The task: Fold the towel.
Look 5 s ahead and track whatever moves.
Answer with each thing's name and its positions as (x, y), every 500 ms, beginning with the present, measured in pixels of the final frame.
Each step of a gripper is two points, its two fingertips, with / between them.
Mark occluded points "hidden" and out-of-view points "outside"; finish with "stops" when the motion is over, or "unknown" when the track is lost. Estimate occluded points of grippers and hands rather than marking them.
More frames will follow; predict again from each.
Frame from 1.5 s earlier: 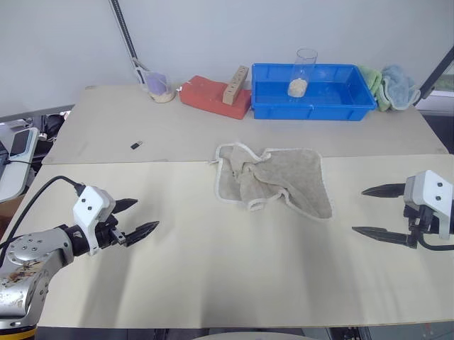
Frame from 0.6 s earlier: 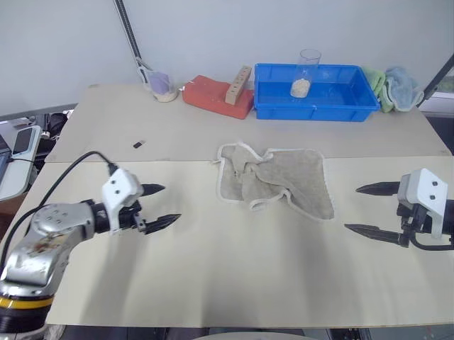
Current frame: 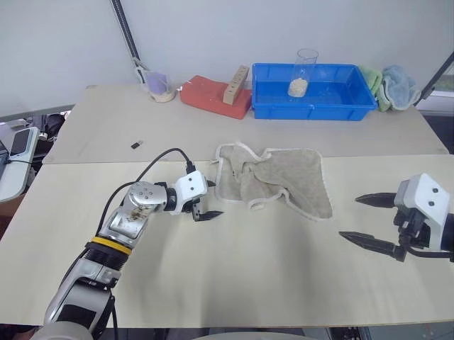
grey towel with white trim: (275, 180) (273, 179) (271, 179) (268, 178) (266, 180) (266, 166) (266, 111) (255, 171) (245, 220) (247, 214) (249, 209)
left gripper: (216, 185)/(224, 212) (216, 190)/(222, 209) (216, 195)/(220, 206) (215, 199)/(217, 203) (206, 194)/(208, 198) (187, 144)/(188, 147) (164, 80)/(165, 83) (149, 170)/(151, 173) (136, 246)/(139, 250) (147, 222)/(150, 226) (158, 198)/(160, 201)
right gripper: (355, 200)/(338, 232) (345, 201)/(331, 232) (336, 202)/(323, 231) (324, 200)/(313, 226) (324, 204)/(320, 208) (353, 160)/(352, 162) (378, 86)/(377, 89) (368, 181)/(366, 186) (359, 256)/(355, 261) (354, 232)/(351, 236) (349, 209)/(347, 212)

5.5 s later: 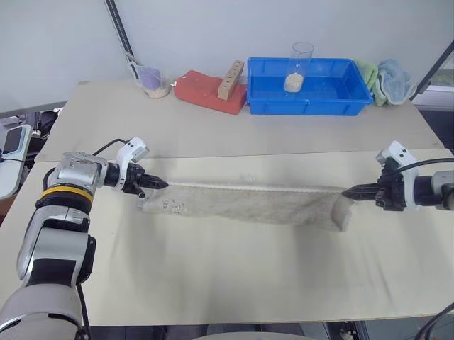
grey towel with white trim: (250, 204) (249, 201) (249, 201) (249, 201) (249, 201) (248, 201) (245, 201) (241, 200) stops
left gripper: (167, 183)/(169, 186) (152, 161)/(169, 174) (174, 189)/(174, 218) (203, 197)/(196, 236) (206, 193)/(199, 232) (206, 191)/(198, 231) (202, 187)/(197, 226) (199, 183)/(195, 221) (192, 184)/(191, 220) (171, 192)/(180, 214) (150, 200)/(168, 208)
right gripper: (343, 192)/(341, 194) (358, 166)/(340, 180) (360, 186)/(337, 208) (364, 222)/(335, 222) (359, 219)/(336, 215) (334, 215)/(331, 212) (310, 210)/(307, 207) (286, 205)/(283, 203) (261, 198)/(258, 198) (259, 194)/(254, 208) (256, 190)/(250, 219)

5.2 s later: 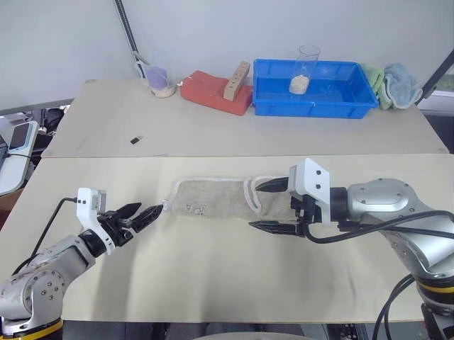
grey towel with white trim: (240, 199) (241, 199) (242, 199) (249, 198) (263, 198) (273, 201) (272, 202) (271, 202) (270, 202) (278, 198) (314, 189)
left gripper: (142, 203)/(164, 205) (162, 202)/(177, 201) (178, 199)/(184, 197) (202, 191)/(204, 191) (250, 183)/(253, 186) (292, 187)/(300, 196) (278, 167)/(287, 192) (237, 163)/(238, 201) (214, 171)/(210, 213) (211, 169)/(208, 211) (216, 164)/(214, 206)
right gripper: (255, 188)/(248, 223) (257, 185)/(251, 220) (259, 180)/(253, 215) (275, 180)/(269, 215) (309, 187)/(301, 221) (325, 191)/(315, 225) (333, 183)/(317, 214) (321, 197)/(301, 201) (300, 211)/(285, 200) (303, 201)/(295, 194) (337, 190)/(333, 185)

